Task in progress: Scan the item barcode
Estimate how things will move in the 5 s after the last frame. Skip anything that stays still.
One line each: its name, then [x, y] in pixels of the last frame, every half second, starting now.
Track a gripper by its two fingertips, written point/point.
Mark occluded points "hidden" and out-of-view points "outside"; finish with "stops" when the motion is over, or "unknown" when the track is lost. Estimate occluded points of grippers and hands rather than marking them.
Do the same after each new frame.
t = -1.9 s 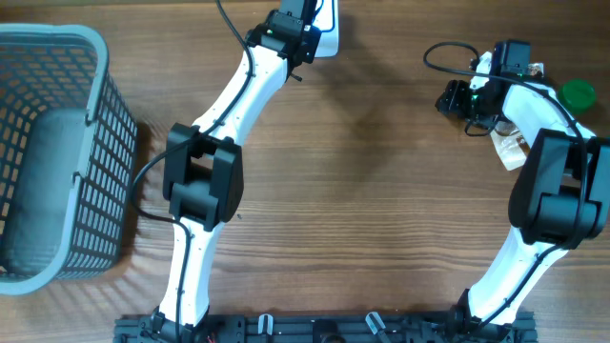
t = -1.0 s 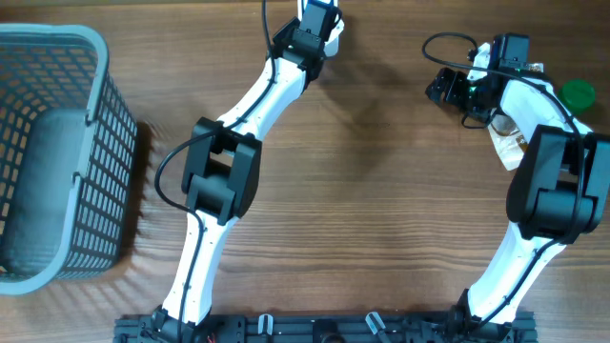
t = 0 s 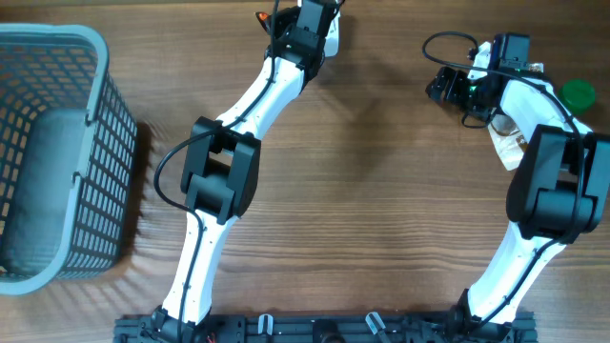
black and red snack packet: [289, 21] hidden hidden hidden hidden [435, 151] [435, 151] [434, 149] [433, 147] [503, 149] [566, 160]
robot's left gripper: [281, 20]/[281, 20] [305, 25]/[305, 25] [379, 58]/[379, 58] [460, 137]/[460, 137] [423, 144]/[438, 153] [287, 33]/[340, 46] [230, 26]/[287, 36] [227, 26]/[284, 39] stops
robot's right gripper: [429, 91]/[462, 106] [428, 95]/[459, 110] [523, 85]/[583, 94] [524, 99]/[584, 112] [517, 109]/[574, 124] [498, 113]/[522, 156] [414, 130]/[431, 164] [416, 139]/[425, 155] [416, 141]/[422, 150] [482, 106]/[483, 107] [555, 144]/[556, 145]

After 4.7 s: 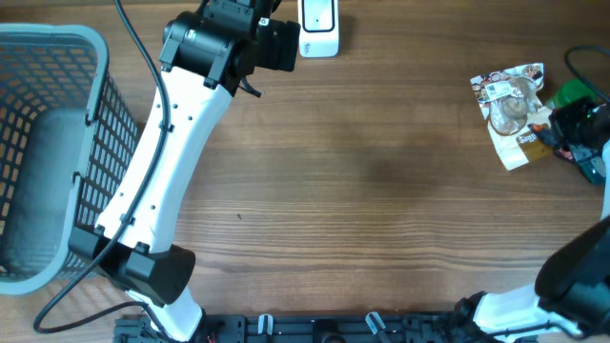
black and red snack packet: [575, 152] [560, 165] [545, 178] stops
robot's left gripper: [227, 27]/[284, 40] [227, 27]/[284, 40] outside outside outside/[32, 95] outside/[116, 248] outside [56, 201]/[154, 202] [139, 165]/[203, 177] [158, 168]/[214, 180] [171, 180]/[220, 184]
robot's right gripper: [557, 126]/[558, 127] [546, 148]/[556, 163] [495, 31]/[530, 69] outside [586, 118]/outside outside outside [501, 179]/[561, 171] [467, 164]/[514, 170] [461, 169]/[505, 177] [460, 169]/[505, 177]

